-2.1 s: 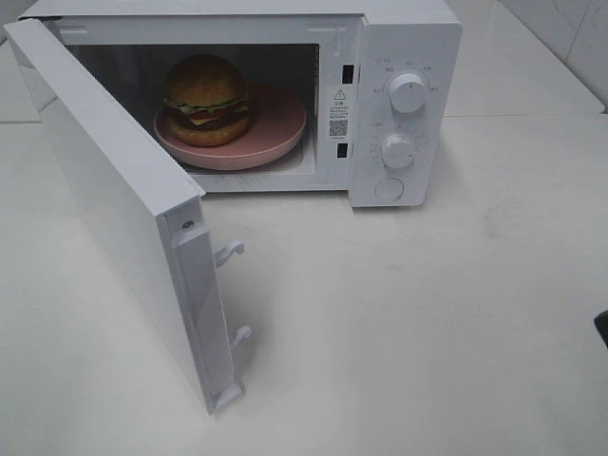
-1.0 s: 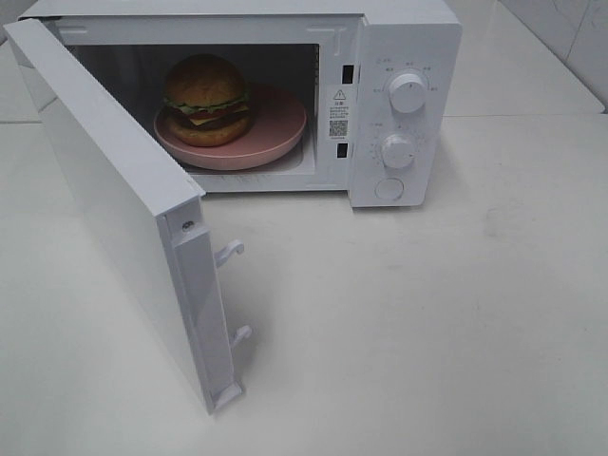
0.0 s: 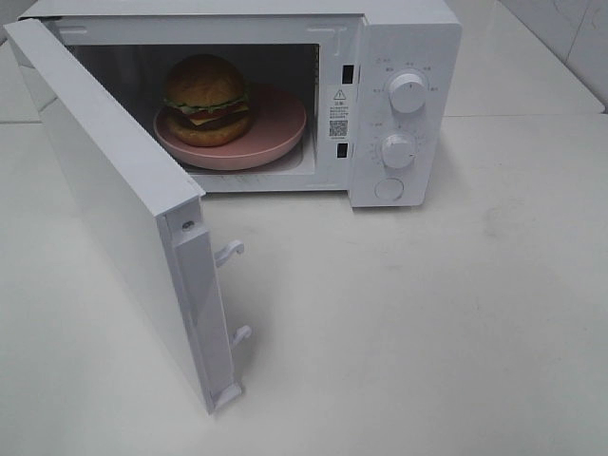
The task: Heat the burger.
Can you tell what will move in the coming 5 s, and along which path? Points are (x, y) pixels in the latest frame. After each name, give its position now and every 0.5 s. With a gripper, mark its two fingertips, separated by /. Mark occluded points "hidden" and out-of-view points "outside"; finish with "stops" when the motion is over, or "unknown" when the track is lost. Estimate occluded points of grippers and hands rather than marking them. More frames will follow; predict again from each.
white microwave door: (123, 198) (123, 198) (123, 198) (123, 198) (123, 198) (123, 198) (123, 198) (123, 198) (123, 198) (145, 185) (181, 157)
left gripper: outside outside outside outside outside outside outside outside (36, 169)/(39, 177) (89, 166)/(93, 173) (146, 157)/(150, 163)

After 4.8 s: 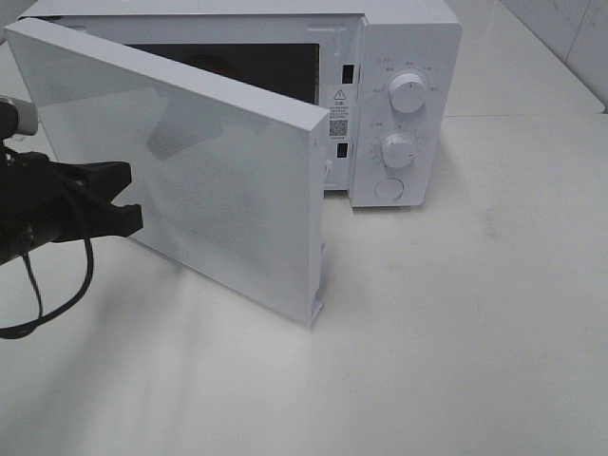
white microwave door: (177, 165) (187, 145) (198, 124) (201, 120) stops
left gripper: (125, 169)/(129, 176) (176, 140)/(181, 145) (227, 111)/(234, 114) (265, 105)/(272, 108) (265, 103)/(272, 105) (296, 181)/(300, 186) (301, 284)/(296, 293) (148, 275)/(142, 283) outside outside outside

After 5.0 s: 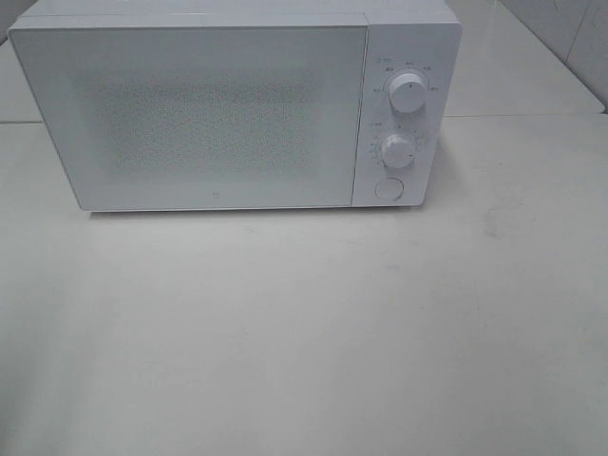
right gripper: outside outside outside outside outside outside outside outside outside (562, 130)/(578, 113) (521, 114)/(558, 98)

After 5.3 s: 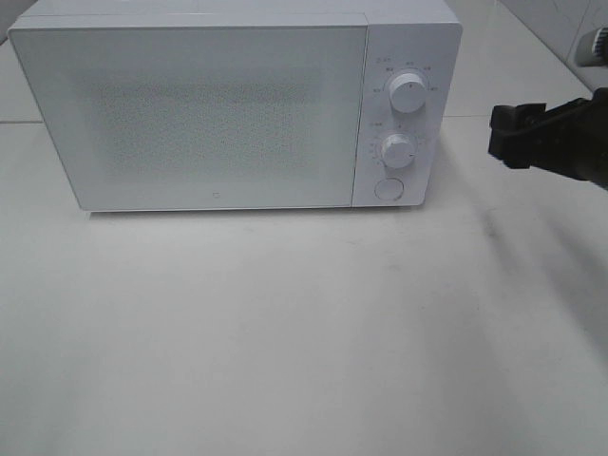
right gripper: (494, 120)/(534, 112) (444, 148)/(495, 143) (412, 169)/(471, 167) (409, 172)/(471, 171) (390, 167)/(451, 166) (368, 159)/(430, 158) (361, 150)/(424, 149) (364, 147)/(421, 147) (376, 149)/(416, 149) (380, 148)/(414, 151) (383, 143)/(411, 156)

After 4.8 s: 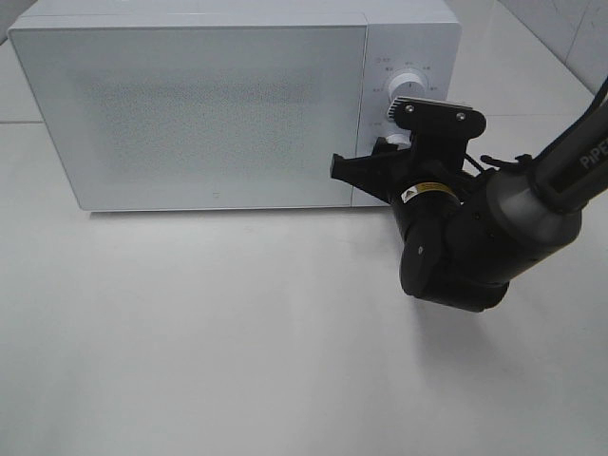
right gripper: (381, 146)/(413, 152) (389, 138)/(408, 162) (393, 137)/(402, 164) (397, 136)/(397, 166) (399, 136)/(395, 166) (399, 136)/(395, 166) (398, 134)/(393, 170) (396, 122)/(390, 179) (376, 145)/(394, 198) (357, 194)/(368, 218) (337, 243)/(343, 238)

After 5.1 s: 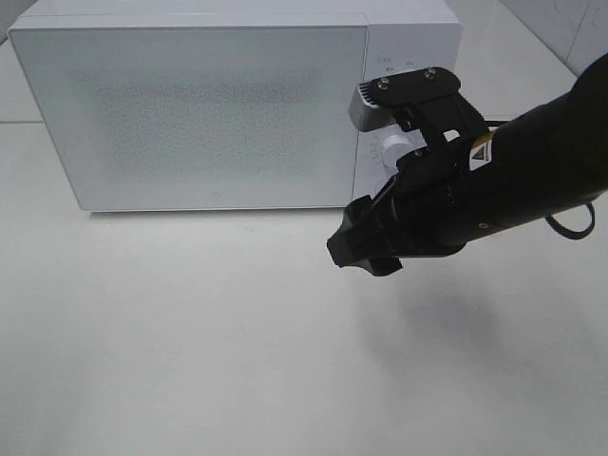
right gripper: (333, 253)/(338, 242) (398, 289)/(397, 276) (498, 289)/(491, 271) outside outside outside outside outside outside outside (600, 127)/(606, 108)

